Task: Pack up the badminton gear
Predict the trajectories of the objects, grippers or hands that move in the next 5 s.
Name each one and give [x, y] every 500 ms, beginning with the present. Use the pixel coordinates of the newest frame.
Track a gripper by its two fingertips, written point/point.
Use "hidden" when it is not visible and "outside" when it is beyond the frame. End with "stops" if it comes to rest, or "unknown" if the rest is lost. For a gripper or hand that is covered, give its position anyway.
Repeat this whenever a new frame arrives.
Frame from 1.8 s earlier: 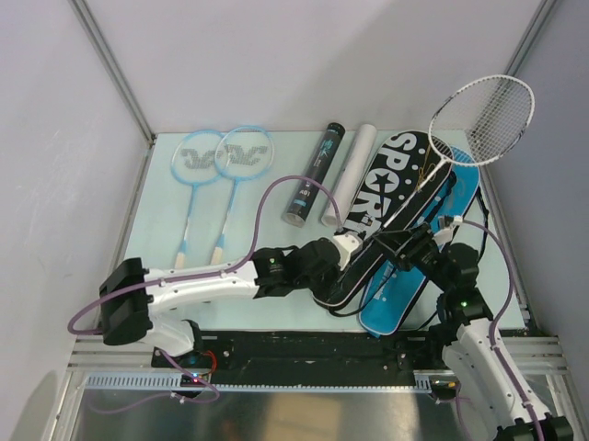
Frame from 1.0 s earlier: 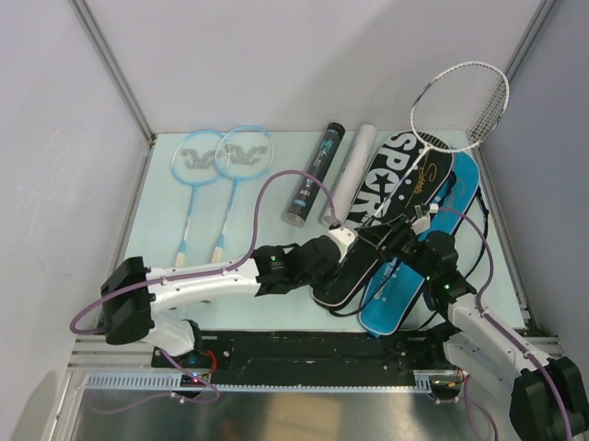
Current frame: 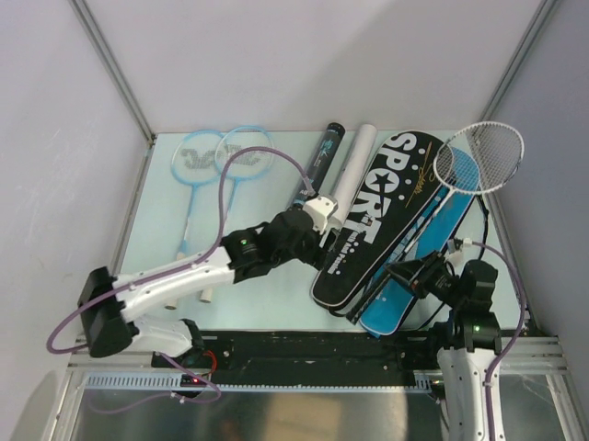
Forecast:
white badminton racket: [447, 198] [444, 224] [441, 244] [442, 244] [442, 243] [437, 241] [431, 237] [425, 234] [411, 236] [394, 239] [385, 235]
robot's left gripper: [311, 235]/[333, 251] [338, 258]/[355, 279] [347, 265]/[361, 286] [356, 274]/[358, 277] [357, 259]/[357, 259] [359, 257]/[359, 257] [360, 256]/[360, 256] [362, 258]/[362, 258] [363, 262]/[363, 262] [365, 264]/[365, 264] [362, 268]/[362, 268]
robot's right gripper: [386, 266]/[387, 270] [390, 299]/[392, 303] [390, 310]/[393, 314] [391, 311]/[394, 316] [391, 311]/[394, 315] [387, 307]/[390, 311] [389, 306]/[392, 311] [383, 297]/[385, 301] [379, 295]/[381, 299] [368, 301]/[371, 304] [370, 282]/[373, 286]

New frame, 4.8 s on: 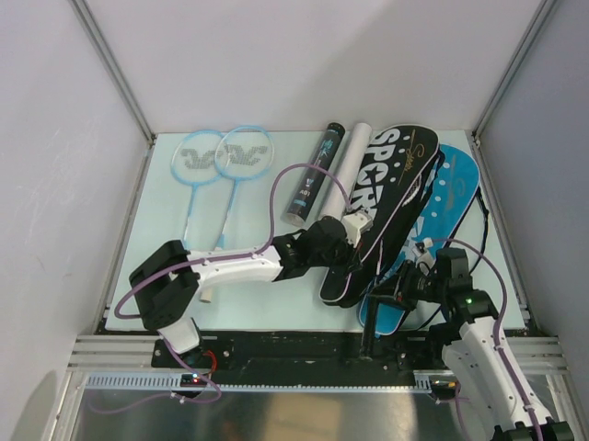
white badminton racket: [385, 240] [386, 226] [387, 217] hidden hidden hidden hidden hidden hidden hidden hidden
black racket bag: [383, 208] [386, 210] [388, 210] [387, 212] [385, 218] stops
robot's left gripper: [362, 266]/[362, 266] [362, 271]/[362, 271] [365, 272]/[365, 272] [364, 268]/[364, 268] [361, 278]/[362, 279] [342, 270]/[362, 280] [298, 290]/[320, 297] [300, 288]/[322, 295] [303, 287]/[324, 293] [304, 283]/[322, 292] [314, 280]/[326, 306]
robot's right gripper: [369, 293]/[372, 297] [372, 261]/[374, 265] [366, 247]/[369, 251] [361, 245]/[364, 249] [389, 248]/[398, 262] [406, 237]/[416, 250] [398, 227]/[410, 239] [374, 259]/[386, 273] [376, 265]/[381, 271] [380, 262]/[380, 262] [377, 255]/[377, 255]

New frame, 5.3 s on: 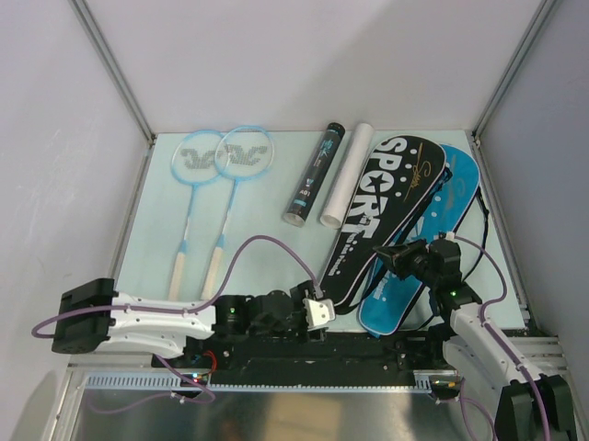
robot's left gripper: [321, 295]/[328, 325] [324, 286]/[332, 312] [322, 290]/[322, 290] [318, 286]/[318, 286] [310, 282]/[310, 282] stops
robot's right gripper: [375, 249]/[375, 249] [374, 244]/[374, 244] [372, 247]/[374, 254] [420, 207]/[429, 217] [437, 191]/[444, 202] [419, 188]/[425, 199] [413, 197]/[413, 197] [397, 155]/[397, 156] [383, 141]/[383, 145] [386, 161]/[397, 172] [415, 165]/[429, 178]

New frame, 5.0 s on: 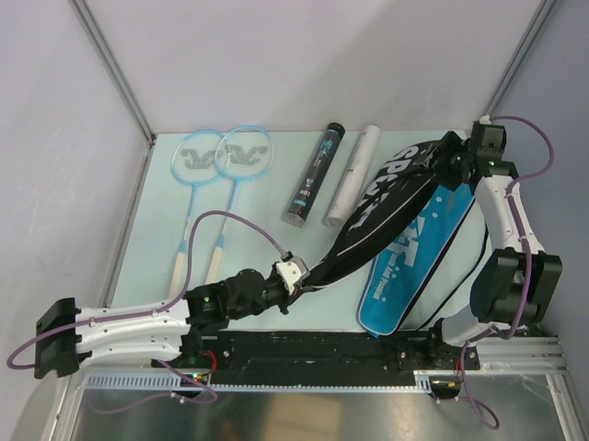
robot's right gripper: [418, 164]/[433, 177] [444, 156]/[458, 173] [445, 153]/[457, 170] [447, 140]/[453, 148] [445, 148]/[454, 159] [461, 158]/[467, 167] [455, 163]/[457, 170] [455, 157]/[455, 163] [453, 155]/[452, 160] stops

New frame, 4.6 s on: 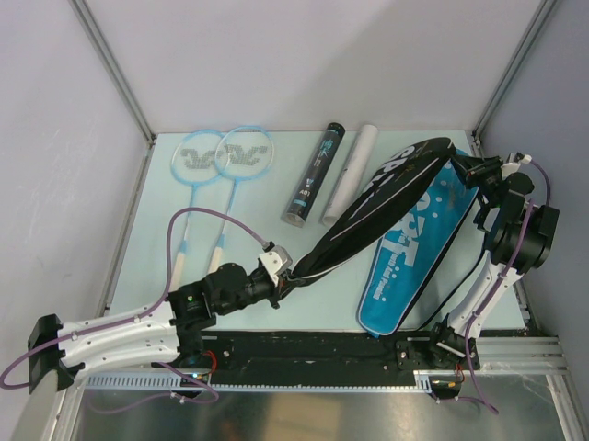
robot's right gripper: [454, 154]/[453, 156] [455, 154]/[454, 158] [456, 154]/[455, 158] [456, 155]/[455, 159] [457, 155]/[457, 155] [455, 156]/[455, 156] [438, 158]/[438, 158] [434, 168]/[435, 168] [444, 167]/[451, 174] [446, 157]/[448, 167] [449, 153]/[449, 159]

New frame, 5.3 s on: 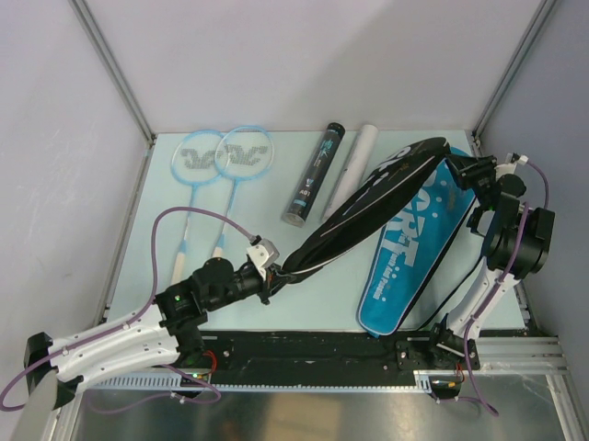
robot's right gripper: [448, 154]/[448, 159] [448, 153]/[448, 156] [448, 155]/[448, 155] [447, 154]/[447, 154] [435, 156]/[435, 156] [441, 159]/[441, 159] [444, 161]/[453, 164] [445, 163]/[451, 171] [443, 153]/[444, 159] [442, 150]/[442, 153] [442, 152]/[442, 152]

